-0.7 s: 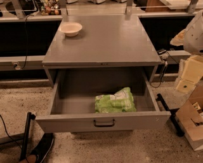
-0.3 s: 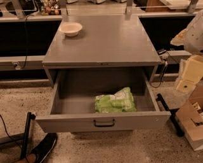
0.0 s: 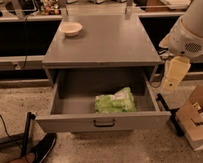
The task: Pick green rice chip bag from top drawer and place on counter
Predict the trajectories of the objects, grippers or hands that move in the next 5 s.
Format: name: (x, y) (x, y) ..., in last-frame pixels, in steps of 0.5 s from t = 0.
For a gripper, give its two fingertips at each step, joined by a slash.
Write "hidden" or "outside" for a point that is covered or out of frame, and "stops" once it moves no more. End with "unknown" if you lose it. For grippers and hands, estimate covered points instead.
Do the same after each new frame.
green rice chip bag: (116, 102) (116, 102) (116, 102) (116, 102) (116, 102) (116, 102) (116, 102) (116, 102) (116, 103) (115, 103) (112, 104)
robot gripper: (165, 93)/(159, 46) (146, 101)/(141, 60) (137, 105)/(132, 69) (133, 106)/(127, 76) (129, 107)/(123, 82) (128, 104)/(122, 81) (127, 104)/(121, 82) (126, 107)/(120, 85) (125, 110)/(118, 89) (123, 110)/(117, 94) (120, 107)/(116, 97)

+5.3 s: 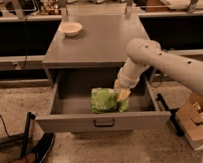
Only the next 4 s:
green rice chip bag: (109, 100) (111, 86) (111, 69) (110, 53) (110, 42) (113, 44) (112, 42) (115, 44) (116, 45)
robot gripper: (118, 101)/(115, 90) (121, 87)/(117, 76) (121, 70)/(117, 59) (119, 55)/(117, 44) (116, 45)/(116, 36) (117, 47)/(117, 38) (115, 45)/(115, 36) (111, 49)/(119, 36) (115, 46)/(125, 33)

